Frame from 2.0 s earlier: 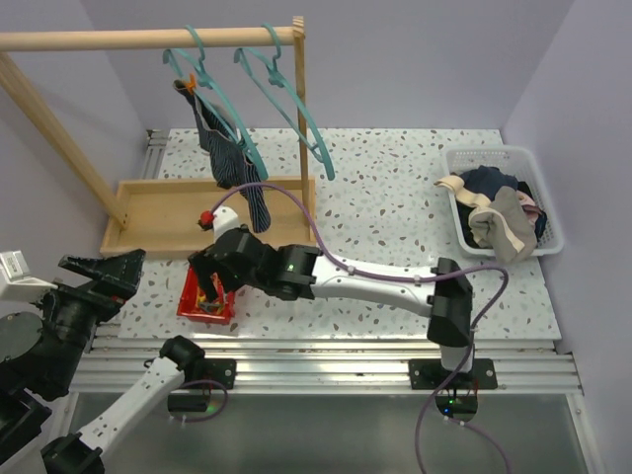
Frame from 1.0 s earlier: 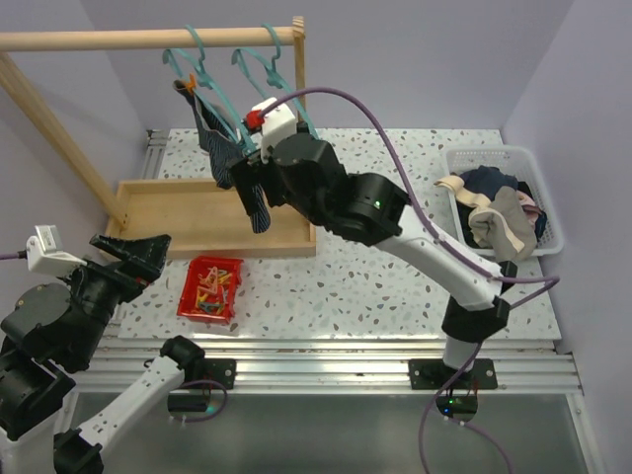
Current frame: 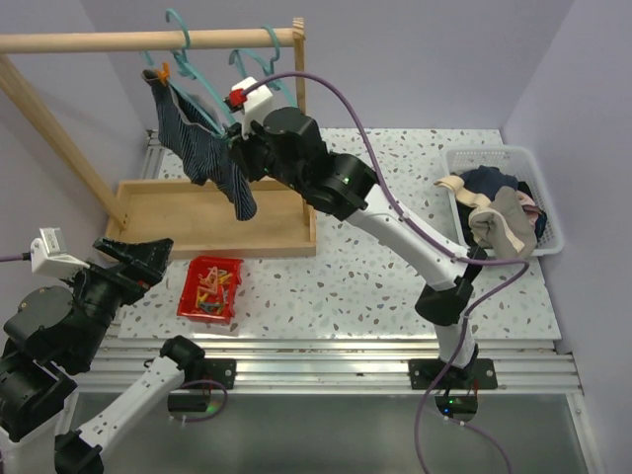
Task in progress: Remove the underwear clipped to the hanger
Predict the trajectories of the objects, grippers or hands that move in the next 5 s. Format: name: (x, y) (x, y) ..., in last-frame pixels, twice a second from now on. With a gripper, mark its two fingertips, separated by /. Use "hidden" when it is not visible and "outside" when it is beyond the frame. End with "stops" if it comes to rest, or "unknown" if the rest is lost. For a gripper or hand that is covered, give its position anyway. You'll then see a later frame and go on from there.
navy striped underwear: (200, 146) (225, 176) (291, 243) (382, 268) (383, 284) stops
teal plastic hanger: (192, 81) (195, 112) (301, 185) (387, 215) (362, 246) (357, 251) (361, 251) (369, 250) stops
orange clothespin: (164, 72) (170, 110) (266, 174) (362, 204) (346, 238) (338, 244) (342, 244) (351, 242) (355, 242) stops
teal clothespin: (222, 126) (240, 161) (341, 232) (412, 264) (378, 289) (373, 293) (377, 293) (383, 293) stops
robot's left gripper: (143, 258)/(169, 239) (141, 259)/(167, 239) (168, 255)/(195, 239) (216, 249)/(242, 237) (246, 271)/(271, 261) (279, 275)/(303, 265) (331, 279)/(356, 270) (360, 290)/(382, 284) (361, 301)/(371, 298) (350, 299)/(373, 290) (361, 298)/(386, 286)
robot's right gripper: (231, 151)/(235, 148) (244, 174)/(248, 170) (343, 247)/(347, 243) (413, 273)/(417, 271) (376, 302)/(381, 301) (371, 307)/(375, 306) (375, 308)/(379, 308) (383, 307)/(387, 307) stops

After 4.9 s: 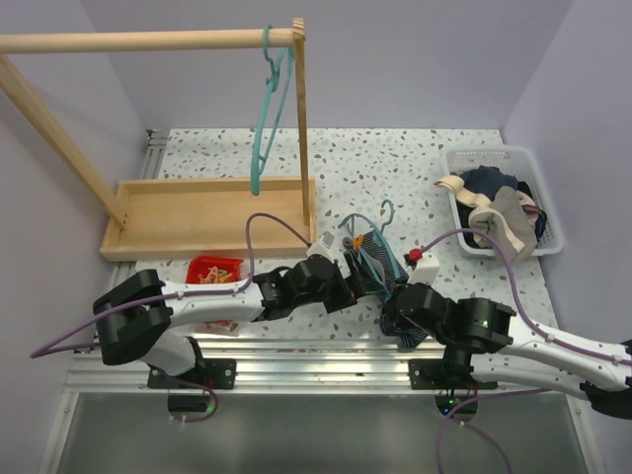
teal plastic hanger: (371, 250) (370, 248) (371, 248) (374, 249) (385, 248) (387, 247) (378, 248) stops
teal clothespin: (383, 293) (381, 291) (382, 290) (381, 290) (362, 283) hidden hidden hidden hidden (212, 302) (212, 302)
robot's left gripper: (356, 300)/(381, 287) (364, 294)/(388, 281) (378, 295)/(391, 289) (377, 293)/(382, 290) (344, 289)/(349, 287) (269, 305)/(274, 303) (220, 293)/(226, 289) (188, 291)/(217, 269) (267, 273)/(300, 264) (318, 268)/(347, 258) (331, 254)/(357, 238)

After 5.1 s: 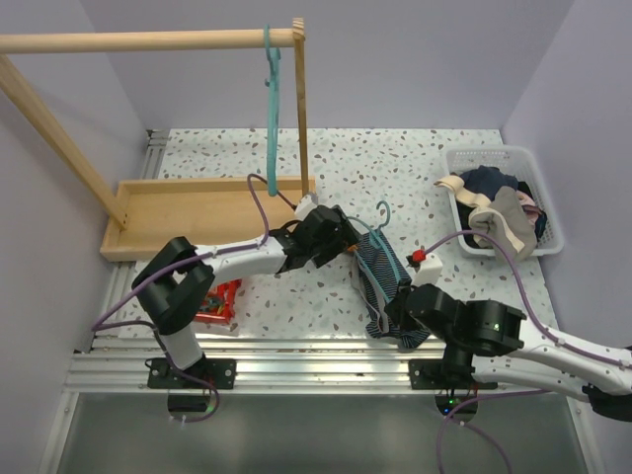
teal plastic hanger: (376, 250) (377, 250) (381, 250) (385, 249) (386, 248) (382, 247) (396, 233) (445, 145) (350, 99) (261, 108) (209, 106)
orange clothespin: (352, 248) (352, 246) (352, 240) hidden hidden (223, 279) hidden hidden hidden hidden hidden
robot's left gripper: (334, 254)/(359, 237) (346, 240)/(348, 239) (345, 240)/(345, 240) (299, 254)/(299, 254) (228, 265)/(228, 265) (189, 283)/(213, 256) (256, 262)/(284, 249) (269, 263)/(295, 256) (254, 270)/(280, 262) (226, 275)/(251, 264) (215, 282)/(240, 269)
robot's right gripper: (386, 308)/(390, 307) (386, 308)/(391, 307) (391, 309)/(395, 309) (397, 308)/(402, 307) (396, 307)/(400, 307) (390, 306)/(395, 306) (399, 294)/(404, 294) (434, 227)/(439, 226) (371, 210)/(374, 206) (285, 238)/(289, 234) (232, 191)/(239, 189)

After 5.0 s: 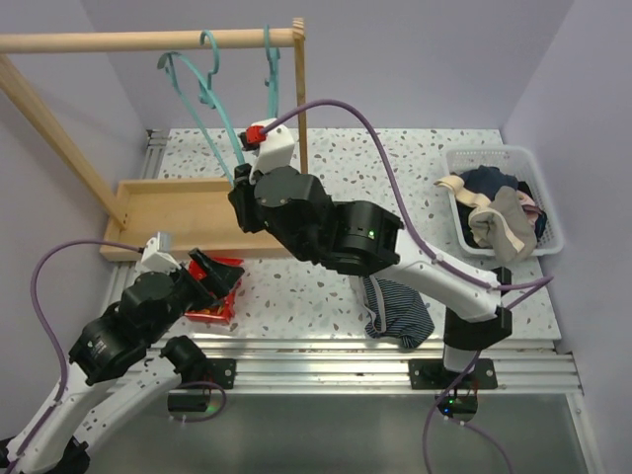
navy striped underwear: (389, 290) (389, 290) (389, 290) (389, 290) (389, 290) (390, 291) (384, 249) (450, 186) (492, 202) (484, 196) (484, 200)
teal plastic hanger: (207, 107) (243, 87) (246, 96) (257, 104) (256, 104) (240, 102) (240, 106) (242, 109) (256, 113) (263, 111) (260, 107)
teal plastic hanger: (273, 113) (274, 110) (281, 107) (279, 106) (272, 106) (260, 104) (263, 108) (267, 111) (273, 112) (279, 111) (278, 107)
white laundry basket with clothes: (502, 201) (502, 201) (502, 201) (502, 201) (502, 201) (502, 201) (502, 201) (502, 201) (500, 197) (496, 189) (492, 191)
robot's left gripper: (216, 282)/(241, 269) (210, 284)/(235, 270) (209, 284)/(233, 270) (212, 282)/(237, 268) (227, 280)/(254, 266) (224, 279)/(250, 266) (223, 280)/(248, 267) (244, 270)/(270, 259) (270, 259)/(299, 252) (274, 255)/(303, 248) (260, 246)/(287, 240)
robot's right gripper: (232, 192)/(239, 190) (245, 164)/(251, 163) (248, 173)/(255, 171) (307, 256)/(343, 237) (377, 301)/(413, 292) (370, 294)/(399, 291) (381, 267)/(382, 267) (499, 179)/(500, 179) (489, 218)/(490, 219) (471, 196)/(494, 217) (467, 168)/(497, 190)

